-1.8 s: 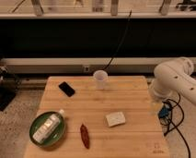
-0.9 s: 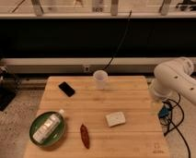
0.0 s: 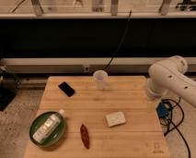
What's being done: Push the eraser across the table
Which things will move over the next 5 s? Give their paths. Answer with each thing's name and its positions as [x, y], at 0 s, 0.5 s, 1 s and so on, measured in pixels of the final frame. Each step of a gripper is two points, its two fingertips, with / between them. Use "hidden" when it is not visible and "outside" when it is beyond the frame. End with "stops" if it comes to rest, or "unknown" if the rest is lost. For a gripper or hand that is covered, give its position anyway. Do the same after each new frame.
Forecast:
robot's right gripper: [149, 113]/[143, 91] [142, 110]/[135, 89] [135, 107]/[127, 86] [126, 104]/[117, 84] [118, 102]/[107, 83] [113, 99]/[101, 82] [108, 97]/[96, 80] [104, 94]/[91, 80] [101, 93]/[88, 79] [100, 93]/[87, 79] [100, 93]/[86, 80]

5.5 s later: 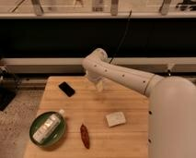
robot's right gripper: [99, 93]/[86, 80] [99, 93]/[86, 81] [97, 92]/[88, 83] [94, 89]/[92, 87] [93, 90]/[92, 88] [93, 91]/[91, 89] [92, 92]/[91, 90] [90, 92]/[89, 91] [87, 93]/[86, 92] [85, 94]/[83, 93] [81, 95]/[79, 94]

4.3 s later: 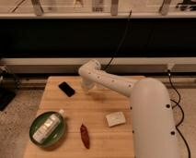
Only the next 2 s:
robot's right gripper: [86, 94]/[84, 93] [83, 94]/[81, 93] [80, 95]/[78, 94] [76, 95]/[75, 94] [73, 95]/[71, 95]

